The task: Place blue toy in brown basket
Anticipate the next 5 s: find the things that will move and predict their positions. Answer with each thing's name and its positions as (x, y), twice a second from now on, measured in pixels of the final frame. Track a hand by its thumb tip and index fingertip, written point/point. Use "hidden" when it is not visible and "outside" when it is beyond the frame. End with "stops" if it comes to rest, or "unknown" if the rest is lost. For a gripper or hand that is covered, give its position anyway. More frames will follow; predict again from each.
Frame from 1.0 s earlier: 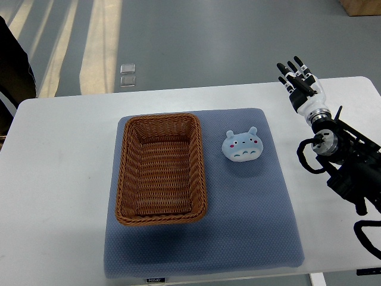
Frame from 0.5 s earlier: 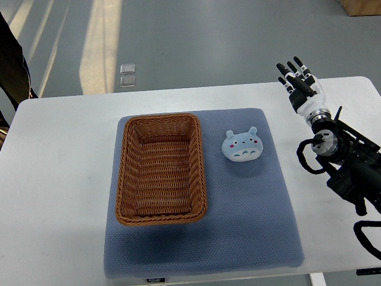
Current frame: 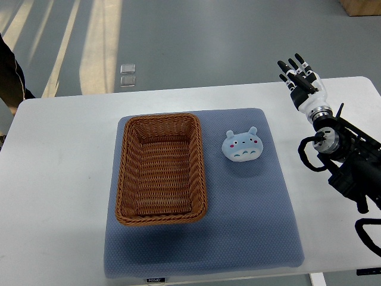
blue plush toy: (242, 146) (242, 146) (242, 146) (242, 146) (242, 146) (243, 147) (244, 150) (246, 142) (226, 122) (177, 116) (162, 140)
five-fingered robot hand: (279, 62)/(296, 55) (289, 41)/(308, 30) (272, 56)/(265, 18) (264, 87)/(246, 50) (258, 121)/(233, 92) (252, 149)/(223, 127) (246, 154)/(227, 132) (243, 147)/(230, 125) (222, 128)/(210, 105) (173, 122)/(160, 96) (160, 147)/(146, 120)

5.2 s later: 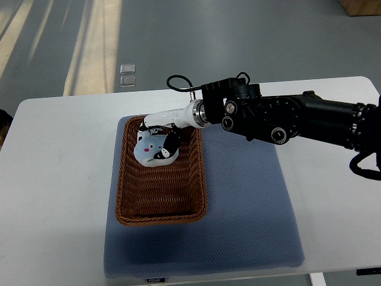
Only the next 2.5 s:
blue plush toy: (155, 150) (148, 159) stops
five-fingered robot hand: (155, 157)/(140, 130) (164, 168)/(133, 138) (170, 118)/(147, 78) (211, 64)/(218, 33) (250, 52)/(268, 40) (273, 61)/(291, 55)

